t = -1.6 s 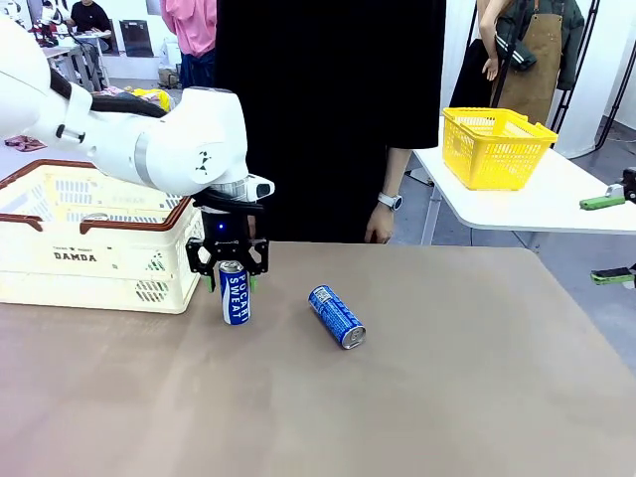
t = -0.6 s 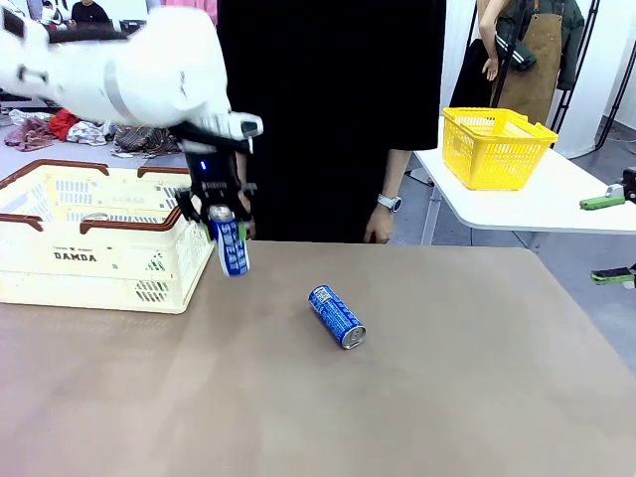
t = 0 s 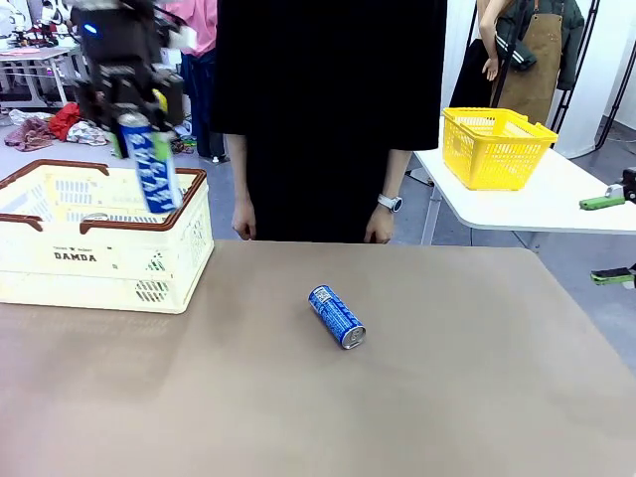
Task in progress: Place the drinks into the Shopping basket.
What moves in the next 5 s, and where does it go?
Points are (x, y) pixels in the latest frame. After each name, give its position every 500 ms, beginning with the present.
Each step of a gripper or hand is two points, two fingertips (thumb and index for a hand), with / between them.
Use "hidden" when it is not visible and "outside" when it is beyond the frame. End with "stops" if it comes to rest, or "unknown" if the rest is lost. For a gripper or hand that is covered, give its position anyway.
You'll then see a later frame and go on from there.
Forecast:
blue Pocari Sweat can: (151, 164) (91, 140) (47, 125) (42, 147) (44, 181) (51, 219) (59, 237) (57, 249) (57, 256) stops
robot's left gripper: (168, 163)/(135, 162) (72, 118)/(41, 120) (56, 120)/(28, 125) (48, 142)/(19, 148) (55, 172)/(27, 177) (61, 213)/(33, 217) (69, 231)/(40, 234) (66, 244)/(38, 247) (67, 248)/(37, 251) (74, 238)/(27, 243) (67, 178)/(16, 186)

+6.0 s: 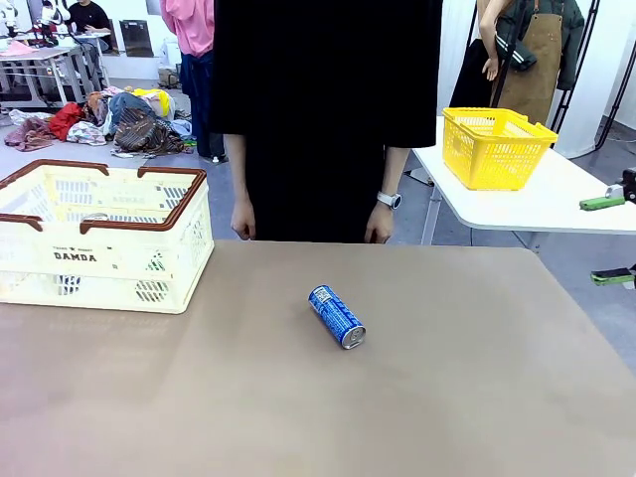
robot's left gripper: outside outside outside outside outside (66, 173)/(38, 232) (263, 242)/(204, 268) (358, 308)/(303, 306) (358, 292)/(310, 297) (362, 285)/(315, 292) (362, 287)/(315, 294)

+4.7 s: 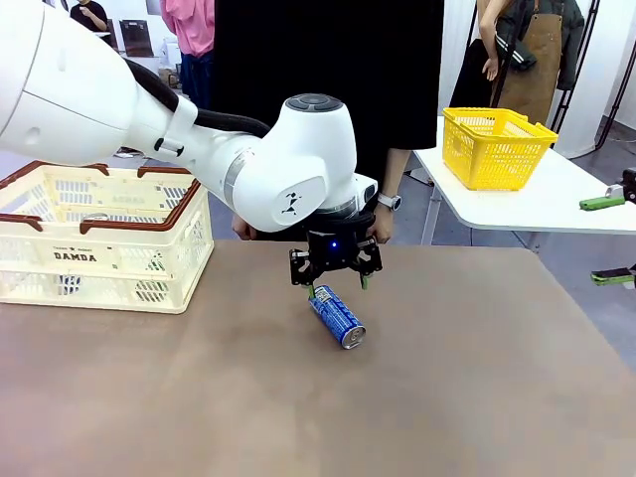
blue Pocari Sweat can: (337, 317) (337, 317) (337, 317) (337, 317) (337, 313) (338, 309) (336, 300) (324, 276) (303, 248) (250, 207) (197, 165)
robot's left gripper: (363, 285)/(316, 292) (357, 289)/(311, 298) (356, 290)/(316, 305) (353, 309)/(315, 324) (354, 320)/(319, 333) (348, 325)/(329, 333) (349, 314)/(334, 319) (351, 271)/(331, 270) (331, 282)/(311, 274) (336, 285)/(317, 277) (219, 194)/(203, 187)

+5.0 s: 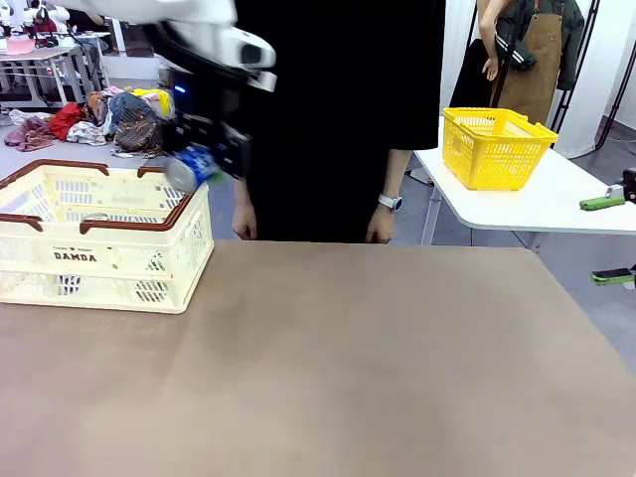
blue Pocari Sweat can: (197, 165) (127, 186) (104, 199) (102, 189) (104, 186) (106, 190) (114, 198) (126, 213) (125, 228) (128, 231) (126, 241)
hand on the left: (254, 237)/(246, 240) (254, 237)/(246, 240) (253, 237)/(244, 240) (252, 237)/(243, 240) (251, 237)/(242, 240) (251, 237)/(243, 240) (251, 236)/(243, 237) (250, 234)/(243, 234) (250, 229)/(243, 228) (251, 224)/(243, 223) (252, 229)/(243, 229)
robot's left gripper: (219, 194)/(203, 187) (142, 205)/(125, 202) (123, 217)/(106, 217) (125, 202)/(108, 202) (122, 202)/(106, 201) (124, 206)/(108, 204) (127, 208)/(111, 206) (142, 228)/(127, 226) (140, 240)/(125, 238) (140, 246)/(125, 244) (137, 257)/(123, 255)

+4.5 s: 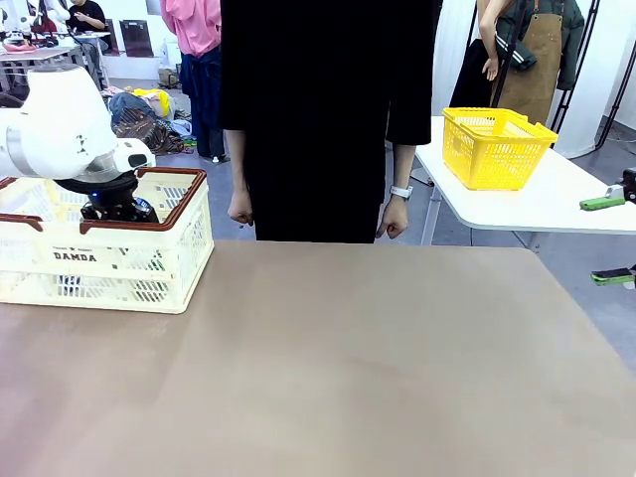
blue Pocari Sweat can: (128, 231) (126, 241) (131, 249) (140, 266) (142, 267) stops
hand on the left: (251, 224)/(243, 223) (252, 229)/(243, 229) (252, 229)/(243, 229) (251, 230)/(243, 230) (252, 231)/(243, 231) (252, 232)/(243, 233) (252, 233)/(243, 234) (251, 234)/(243, 236) (251, 235)/(242, 236) (251, 236)/(242, 236) (248, 234)/(237, 235)
robot's left gripper: (140, 246)/(125, 244) (137, 257)/(123, 255) (141, 261)/(127, 259) (146, 261)/(123, 258) (150, 250)/(114, 245) (149, 214)/(111, 211) (135, 131)/(100, 157) (22, 163)/(29, 217) outside outside outside

